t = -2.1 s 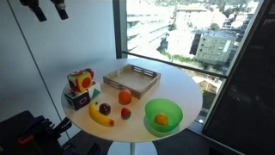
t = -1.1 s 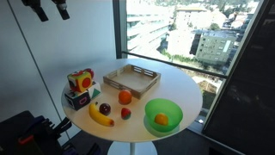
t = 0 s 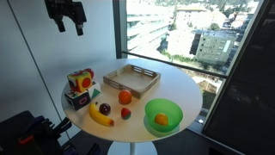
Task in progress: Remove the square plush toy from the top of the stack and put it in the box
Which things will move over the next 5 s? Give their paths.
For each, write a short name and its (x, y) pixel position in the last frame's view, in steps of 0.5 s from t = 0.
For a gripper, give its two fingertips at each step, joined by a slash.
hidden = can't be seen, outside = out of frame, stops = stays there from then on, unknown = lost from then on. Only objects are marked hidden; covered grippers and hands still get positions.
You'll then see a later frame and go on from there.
gripper: (80, 36)/(63, 33) (79, 44)/(63, 40) (78, 44)/(63, 40) (79, 49)/(63, 45) (81, 59)/(66, 55) (83, 67)/(71, 62) (84, 73)/(73, 69) (85, 77)/(74, 73) (85, 78)/(73, 74) (83, 79)/(75, 76) (83, 77)/(81, 76)

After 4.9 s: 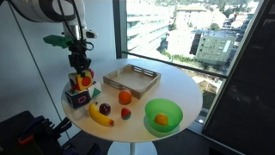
colorful plush cube: (81, 81) (85, 73) (93, 67) (105, 64) (115, 66) (120, 69) (125, 72) (129, 73) stops
gripper: (83, 77)/(80, 76) (86, 70)/(85, 69) (95, 62)/(94, 61) (107, 59)/(107, 59) (117, 62)/(117, 62) (124, 64)/(122, 63) (125, 63)/(120, 60) (115, 62)/(107, 56) (105, 57)/(96, 52) (97, 49)/(87, 45) (92, 40)/(82, 36)

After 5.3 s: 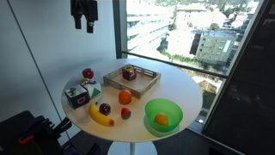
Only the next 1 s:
gripper: (89, 33)/(79, 30) (90, 27)/(79, 25) (90, 26)/(79, 24)

